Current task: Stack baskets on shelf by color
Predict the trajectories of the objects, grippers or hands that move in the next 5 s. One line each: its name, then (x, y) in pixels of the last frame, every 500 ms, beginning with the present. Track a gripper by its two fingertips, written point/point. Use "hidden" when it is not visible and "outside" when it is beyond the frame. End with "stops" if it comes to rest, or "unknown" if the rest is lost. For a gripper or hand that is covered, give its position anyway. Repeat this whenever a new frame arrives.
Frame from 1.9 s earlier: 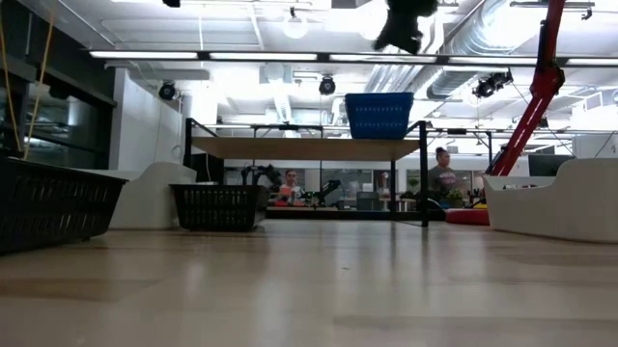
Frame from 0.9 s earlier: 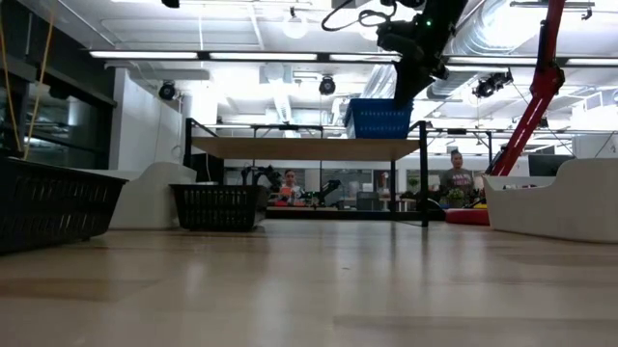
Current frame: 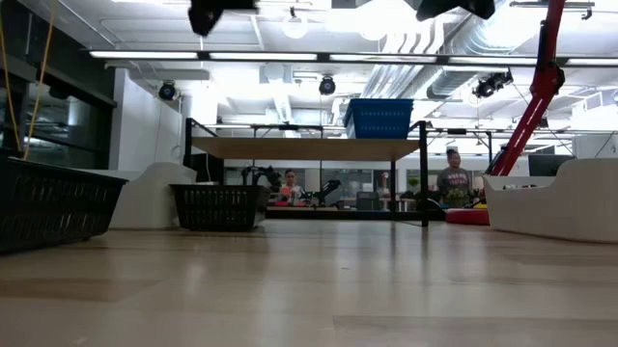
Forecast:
black slotted basket: (220, 207) (220, 207) (220, 207) (235, 134) (278, 31) (300, 55) (316, 109) (318, 116) (317, 121) stops
robot's left gripper: (261, 11)/outside (252, 158)/(247, 156) (233, 213)/(229, 222) (239, 145)/(239, 145) outside (322, 72)/(322, 72) (326, 111)/(326, 111) (327, 117)/(327, 117) (326, 118)/(326, 119) (322, 108)/(324, 112) (319, 20)/(325, 7)

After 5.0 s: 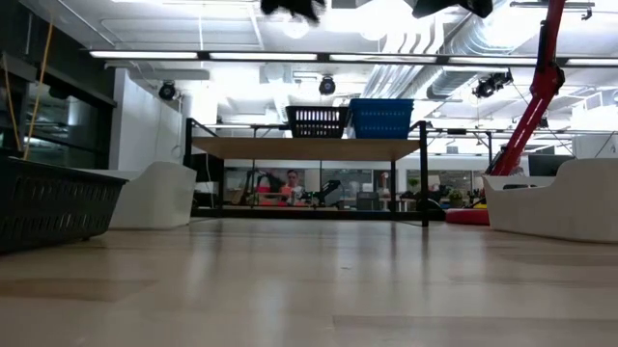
black slotted basket: hidden hidden hidden hidden hidden hidden hidden (464, 28) (324, 29) (321, 70) (325, 87)
robot's left gripper: (319, 20)/(325, 7) outside outside outside outside outside stops
robot's right gripper: (414, 16)/(414, 16) (415, 12)/(415, 12) outside outside outside outside outside outside outside (301, 59)/(301, 59) (303, 70)/(303, 70)

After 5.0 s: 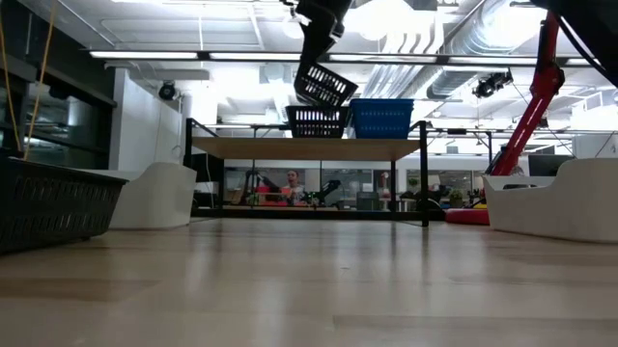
black slotted basket: (325, 87) (324, 89) (321, 97) (319, 103) (319, 103) (320, 105) (325, 108) (325, 110) (325, 110) (325, 113) (324, 118)
robot's left gripper: outside outside outside outside (255, 1)/outside (281, 86)/(282, 86) (295, 102)/(295, 102) (279, 78)/(279, 78) outside outside outside
robot's right gripper: (303, 70)/(303, 70) (301, 74)/(301, 74) (299, 75)/(303, 75) (310, 55)/(314, 57) (336, 42)/(340, 47) outside/(364, 3) outside outside (284, 37)/(292, 46) (295, 91)/(295, 92) (297, 92)/(297, 92)

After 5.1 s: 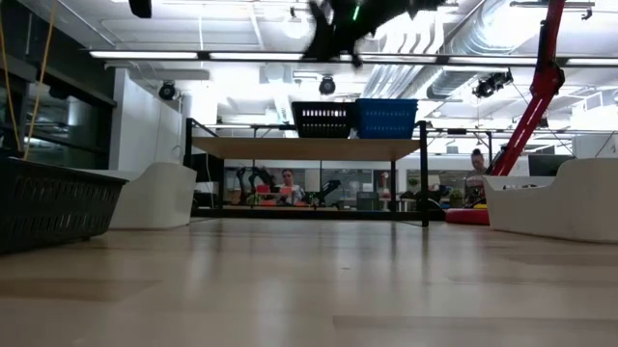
black slotted basket: (46, 203) (46, 203) (46, 203) (46, 203) (46, 203) (46, 203) (46, 203) (46, 203) (44, 204) (46, 204) (75, 170)
robot's right gripper: (298, 57)/(298, 57) outside outside outside outside outside outside outside stops

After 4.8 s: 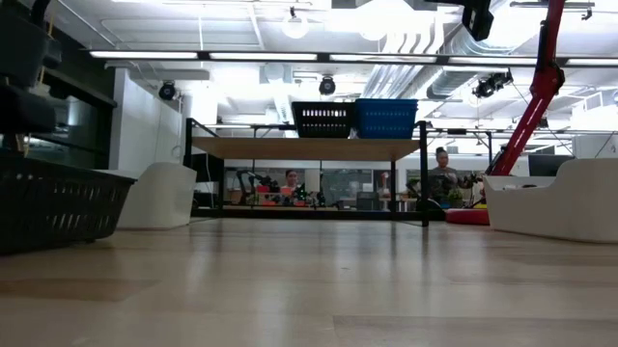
black slotted basket: (52, 202) (110, 120) (167, 39) (259, 1) (304, 12) (333, 53) (331, 67) (327, 70) (322, 74) (321, 77) (321, 89)
robot's left gripper: outside outside outside outside outside (342, 74)/(342, 74) (338, 83)/(338, 83) (332, 87)/(332, 87) (326, 91)/(326, 91) (325, 92)/(325, 92) (327, 97)/(327, 98)
robot's right gripper: outside outside outside outside (421, 1)/(421, 1) (421, 4)/(421, 4) (421, 7)/(421, 7) (421, 8)/(421, 8) (419, 12)/(419, 12) (416, 18)/(416, 18) (416, 17)/(416, 17)

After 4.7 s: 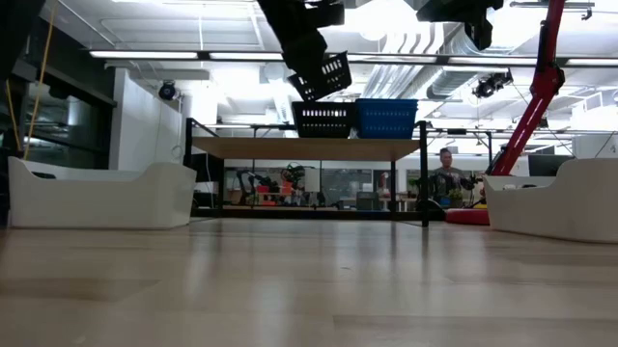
black slotted basket: (321, 78) (322, 96) (323, 115) stops
robot's left gripper: (326, 94)/(326, 94) (326, 97)/(327, 99) (327, 84)/(330, 87) (318, 51)/(322, 53) outside outside outside outside outside outside outside
robot's right gripper: (416, 18)/(416, 18) (416, 17)/(416, 17) (416, 17)/(416, 17) (416, 17)/(416, 17) (415, 12)/(415, 12) outside outside outside outside/(564, 13) outside outside

